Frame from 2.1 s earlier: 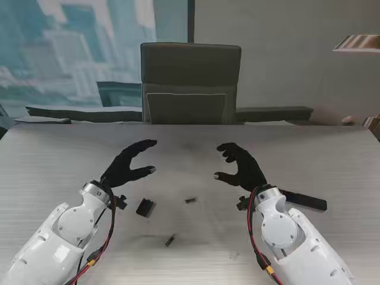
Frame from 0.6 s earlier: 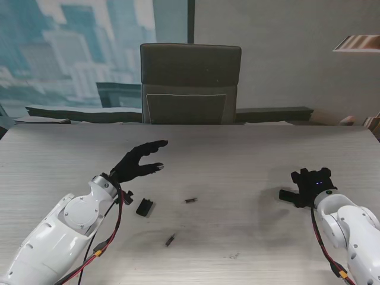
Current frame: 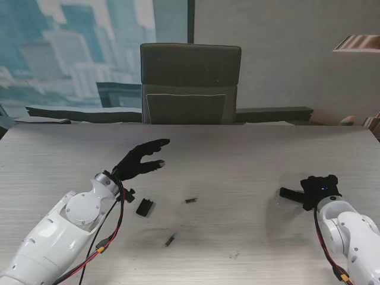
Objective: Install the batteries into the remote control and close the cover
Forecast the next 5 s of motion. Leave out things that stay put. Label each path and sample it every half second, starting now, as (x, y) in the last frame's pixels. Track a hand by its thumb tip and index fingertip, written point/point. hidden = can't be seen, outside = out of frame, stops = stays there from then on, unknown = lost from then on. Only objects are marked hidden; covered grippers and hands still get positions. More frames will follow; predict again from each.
black remote control: (303, 198) (280, 193) (225, 182) (189, 185) (180, 189) (182, 189) (186, 189) stops
left robot hand: (164, 163)/(170, 141) (163, 162)/(168, 140) (162, 163)/(166, 141) (162, 163)/(166, 145) (162, 164)/(167, 150) (162, 164)/(167, 150) (161, 163)/(167, 150) (161, 164)/(167, 150) (161, 164)/(166, 151) (162, 168)/(165, 154) (156, 182)/(157, 166)
right robot hand: (305, 206)/(303, 189) (280, 200)/(277, 184) (225, 186)/(221, 173) (193, 189)/(187, 176) (186, 191)/(180, 180) (188, 191)/(182, 180) (192, 194)/(188, 180) (190, 194)/(185, 181) (191, 195)/(182, 182) (195, 200)/(190, 183) (197, 204)/(192, 189)

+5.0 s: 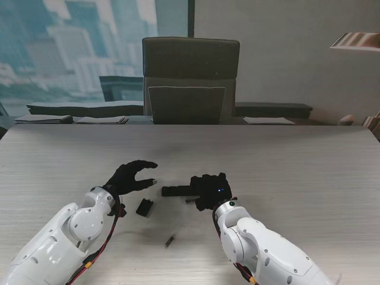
small dark battery: (191, 201) (191, 201) (191, 201) (192, 203) (194, 207) (194, 207) (188, 202) (174, 191) hidden (169, 189) (169, 189)
left robot hand: (156, 182)/(157, 166) (153, 183)/(154, 167) (154, 180)/(156, 164) (154, 178)/(156, 163) (155, 179)/(157, 165) (158, 183)/(159, 169) (159, 185)/(160, 171) (158, 188)/(159, 173) stops
right robot hand: (197, 204)/(192, 189) (194, 208)/(189, 194) (193, 208)/(190, 197) (194, 210)/(191, 200) (194, 212)/(192, 203) (194, 212)/(192, 204) (190, 206)/(187, 198) (178, 194)/(174, 185) (173, 192)/(170, 184) stops

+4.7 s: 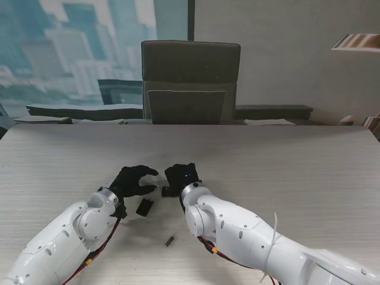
left robot hand: (157, 188)/(158, 174) (157, 188)/(158, 174) (157, 187)/(158, 175) (157, 187)/(158, 175) (158, 187)/(158, 175) (159, 188)/(159, 176) (162, 186)/(159, 176) (166, 183)/(159, 176) (169, 182)/(160, 177) (172, 181)/(160, 177) (176, 183)/(162, 179)
right robot hand: (172, 192)/(169, 185) (171, 193)/(169, 185) (171, 193)/(169, 185) (171, 193)/(168, 185) (169, 193)/(167, 183) (171, 190)/(170, 174) (184, 189)/(184, 169) (196, 194)/(195, 175) (197, 197)/(197, 179) (199, 200)/(198, 183) (198, 200)/(198, 184)

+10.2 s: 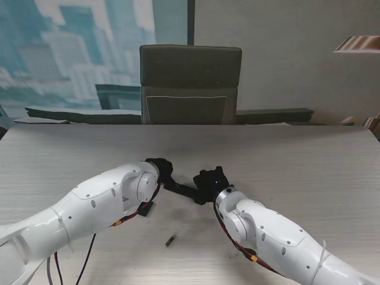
small dark battery: (170, 240) (170, 240) (170, 240) (170, 240) (170, 240) (170, 240) (170, 240) (170, 240) (169, 238) (170, 224) (176, 210)
left robot hand: (177, 187)/(169, 178) (177, 187)/(169, 178) (176, 184)/(167, 177) (175, 180)/(164, 176) (172, 177)/(161, 174) (168, 174)/(157, 172) (165, 172)/(154, 170) stops
right robot hand: (197, 200)/(197, 184) (197, 200)/(197, 184) (196, 197)/(196, 180) (196, 195)/(195, 175) (188, 202)/(186, 182) (178, 222)/(175, 204) (173, 238)/(172, 223) (172, 242)/(167, 226) (171, 242)/(163, 226) (169, 229)/(166, 217) (174, 215)/(175, 203)

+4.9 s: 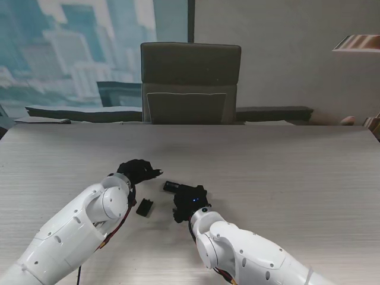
small dark battery: (176, 210) hidden (175, 211) (174, 212) (173, 215) (172, 217) (171, 216) (167, 199) (167, 187) stops
right robot hand: (175, 214)/(176, 203) (169, 216)/(170, 202) (173, 213)/(167, 207) (176, 215)/(167, 212) (175, 217)/(168, 214) (174, 218)/(167, 214) (174, 219)/(167, 213) (169, 203)/(164, 195) (167, 191)/(165, 182) stops

